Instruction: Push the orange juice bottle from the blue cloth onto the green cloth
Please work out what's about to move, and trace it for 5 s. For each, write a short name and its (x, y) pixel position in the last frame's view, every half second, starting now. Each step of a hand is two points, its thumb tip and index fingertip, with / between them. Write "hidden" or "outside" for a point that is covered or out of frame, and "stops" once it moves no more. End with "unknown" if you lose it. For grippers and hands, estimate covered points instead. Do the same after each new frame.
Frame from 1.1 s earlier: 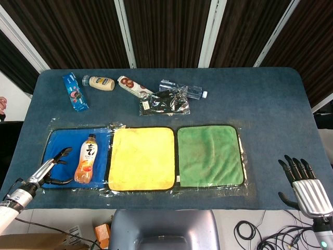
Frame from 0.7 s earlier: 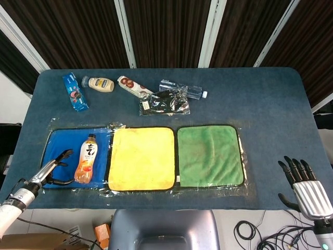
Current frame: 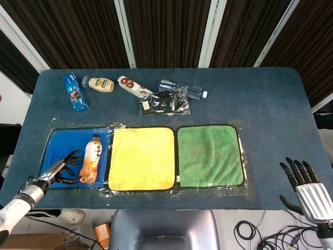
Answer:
orange juice bottle: (91, 160) (102, 161) (111, 161) (120, 161) (127, 162) (133, 162) (140, 162) (147, 162) (156, 162) (164, 162) (170, 163)
left robot hand: (81, 177)/(81, 151) (91, 174)/(92, 151) (98, 173)/(100, 152) (107, 172)/(111, 152) (113, 173)/(118, 153) (119, 177)/(125, 155) (125, 179)/(133, 156) (132, 178)/(140, 156) (141, 179)/(148, 156) (149, 180)/(156, 158) (155, 181)/(162, 159)
right robot hand: (280, 196)/(280, 162) (280, 196)/(280, 162) (280, 196)/(279, 162) (280, 196)/(279, 163) (280, 196)/(280, 163) (279, 197)/(278, 165) (280, 198)/(279, 165) (280, 198)/(280, 165) (282, 198)/(282, 165) (284, 199)/(285, 165) (286, 198)/(287, 165)

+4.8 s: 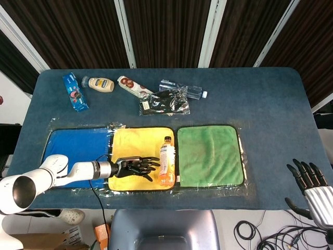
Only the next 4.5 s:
orange juice bottle: (168, 162) (173, 163) (180, 163) (184, 163) (190, 164) (198, 164) (204, 164) stops
left robot hand: (152, 181)/(160, 159) (158, 181)/(166, 159) (164, 178)/(171, 157) (170, 179)/(176, 158) (176, 182)/(182, 161) (184, 185)/(190, 164) (191, 186)/(197, 166) (190, 182)/(198, 164) (166, 174)/(178, 152) (112, 162)/(124, 143)
right robot hand: (286, 198)/(287, 165) (286, 198)/(287, 165) (290, 198)/(292, 164) (290, 199)/(293, 165) (291, 201)/(293, 166) (292, 202)/(295, 167) (295, 203)/(299, 168) (296, 204)/(300, 169) (293, 203)/(297, 168) (289, 197)/(292, 163)

